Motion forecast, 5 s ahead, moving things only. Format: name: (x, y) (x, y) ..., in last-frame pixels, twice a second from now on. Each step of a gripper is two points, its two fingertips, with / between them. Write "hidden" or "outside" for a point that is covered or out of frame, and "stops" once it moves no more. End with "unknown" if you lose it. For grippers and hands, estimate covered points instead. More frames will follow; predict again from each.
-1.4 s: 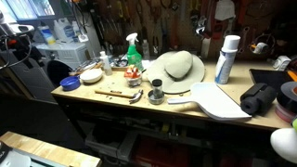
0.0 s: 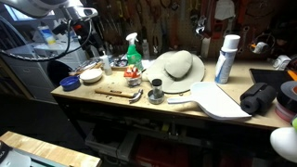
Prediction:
gripper: (103, 56)/(94, 58) (107, 56)/(96, 58) (123, 60)/(108, 59) (122, 63)/(106, 60) (130, 65)/(114, 62) (132, 64)/(116, 61) (134, 63)/(119, 60) (135, 65)/(119, 64) (128, 66)/(114, 65) (132, 66)/(119, 67) (136, 69)/(123, 69)

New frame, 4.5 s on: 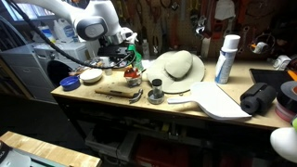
small red-orange packet: (132, 73) (132, 73) (130, 72) (118, 66) (106, 60) (97, 59) (78, 58) (72, 59) (78, 63) (84, 67) (87, 70)
gripper: (133, 66)/(119, 66) (136, 70)/(123, 70) (135, 73)/(126, 73) (136, 68)/(127, 68) (117, 63)/(105, 61) (107, 62)/(95, 60) (83, 62)/(69, 60) (79, 60)/(68, 63) (89, 66)/(80, 72) (93, 70)/(85, 75) (93, 68)/(85, 74)

